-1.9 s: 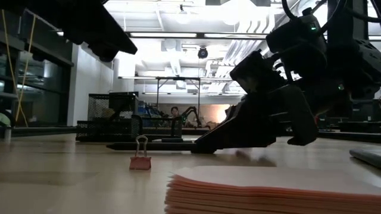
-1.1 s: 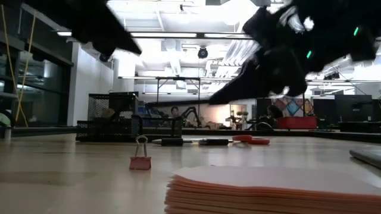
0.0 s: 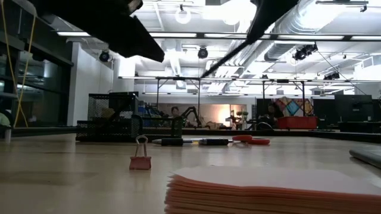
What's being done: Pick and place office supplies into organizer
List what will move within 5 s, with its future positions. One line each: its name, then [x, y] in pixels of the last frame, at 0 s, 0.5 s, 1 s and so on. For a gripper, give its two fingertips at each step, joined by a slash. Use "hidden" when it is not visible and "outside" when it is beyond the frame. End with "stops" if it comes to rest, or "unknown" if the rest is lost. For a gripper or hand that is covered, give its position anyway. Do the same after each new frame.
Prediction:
black pen: [227, 58] [201, 57] [183, 49] [178, 58] [175, 55] [177, 58] [177, 37] [175, 9] [180, 3] [190, 6] [192, 6]
robot's left gripper: [163, 55]/[164, 52] [162, 57]/[158, 53] [168, 58]/[165, 54] [167, 67]/[163, 64] [165, 66]/[165, 65] [164, 70]/[164, 70] [162, 64]/[162, 63] [173, 8]/[172, 6] [183, 12]/[183, 11] [190, 21]/[189, 19] [190, 25]/[190, 24]
robot's right gripper: [249, 39]/[249, 40] [224, 36]/[224, 36] [209, 33]/[209, 33] [201, 37]/[201, 37] [202, 37]/[201, 37] [220, 27]/[216, 31] outside outside outside outside outside

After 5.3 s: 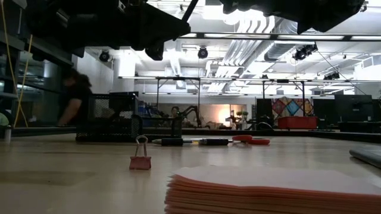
black pen: [192, 6] [193, 22] [187, 31] [162, 40] [148, 55] [135, 70] [125, 87] [124, 109] [121, 112] stops
robot's left gripper: [190, 25]/[189, 23] [183, 53]/[183, 48] [155, 21]/[151, 10] [131, 2]/outside [126, 2]/outside [124, 3]/outside [124, 3]/outside [124, 4]/outside [123, 13]/[116, 3] [124, 18]/[117, 6] [128, 17]/[121, 2]
robot's right gripper: outside outside outside [150, 22]/[150, 23] [121, 53]/[121, 54] [118, 60]/[119, 60] [119, 63]/[119, 65] [117, 72]/[118, 76] [121, 54]/[120, 60] [156, 97]/[154, 101] [222, 22]/[217, 32]

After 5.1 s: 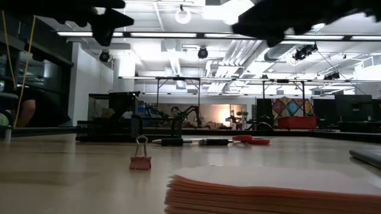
dark grey pen: [372, 159] [372, 159] [372, 159] [372, 159] [372, 159] [372, 159] [364, 160] [330, 158] [290, 151] [258, 143] [222, 128]
robot's left gripper: [134, 17]/[126, 1] [174, 41]/[169, 25] [179, 30]/[172, 13] [179, 31]/[173, 13] [179, 32]/[174, 15] [179, 32]/[174, 15] [179, 32]/[174, 15] [178, 35]/[173, 19] [180, 29]/[176, 13] [179, 62]/[179, 51] [179, 68]/[179, 58]
robot's right gripper: [236, 22]/[232, 30] [291, 48]/[278, 55] [363, 75]/[333, 84] [343, 113]/[322, 116] [374, 121]/[345, 124] [376, 112]/[344, 115] [377, 163]/[344, 160] [353, 178]/[333, 176] [307, 163]/[305, 163] [273, 145]/[272, 145] [236, 135]/[235, 134]

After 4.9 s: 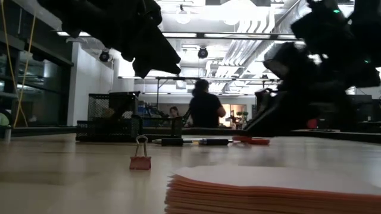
dark grey pen: [227, 133] [199, 112] [177, 93] [177, 91] [177, 92] [177, 89] [174, 78] [160, 37] [156, 11] [158, 1] [160, 1]
robot's left gripper: [180, 66]/[180, 56] [172, 78]/[172, 69] [165, 101]/[163, 95] [165, 98]/[163, 94] [165, 98]/[164, 97] [164, 96]/[163, 95] [163, 92]/[163, 92] [150, 82]/[150, 81] [148, 26]/[147, 25] [159, 7]/[159, 5] [160, 12]/[159, 11]
robot's right gripper: [244, 136]/[243, 135] [214, 116]/[214, 115] [196, 92]/[196, 91] [197, 91]/[197, 91] [198, 90]/[197, 90] [197, 91]/[197, 89] [209, 85]/[209, 78] [236, 49]/[235, 48] outside outside outside

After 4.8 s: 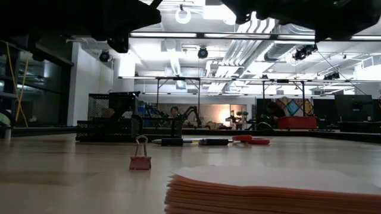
dark grey pen: [159, 1] [161, 2] [160, 1] [162, 3] [166, 4] [169, 9] [170, 24] [170, 35] [169, 47] [156, 55] [137, 72]
robot's left gripper: [160, 11]/[159, 9] [160, 15]/[159, 14] [159, 15]/[159, 14] [160, 16]/[159, 14] [161, 20]/[161, 19] [163, 28]/[162, 26] [159, 48]/[160, 46] [147, 68]/[153, 68] [129, 58]/[131, 53] [96, 5]/outside outside
robot's right gripper: outside outside outside outside outside outside outside [169, 6]/[169, 6] [173, 30]/[173, 31] [152, 28]/[152, 28] [132, 46]/[132, 46]

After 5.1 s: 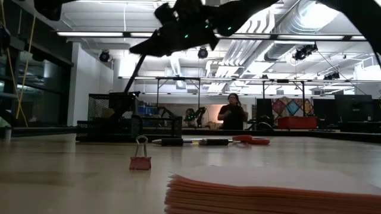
dark grey pen: [135, 74] [121, 108] stops
robot's left gripper: outside outside [82, 15]/[66, 1] [87, 20]/[79, 7] [93, 17]/[93, 6] [114, 33]/[120, 27] [122, 36]/[124, 29] stops
robot's right gripper: [128, 50]/[128, 50] [115, 62]/[115, 62] [136, 54]/[134, 57] [181, 78]/[177, 85] [209, 39]/[207, 43] [235, 92]/[237, 93] [258, 120]/[256, 117] [260, 123]/[253, 116] [247, 138]/[242, 133] [247, 140]/[243, 136] [248, 144]/[244, 140]

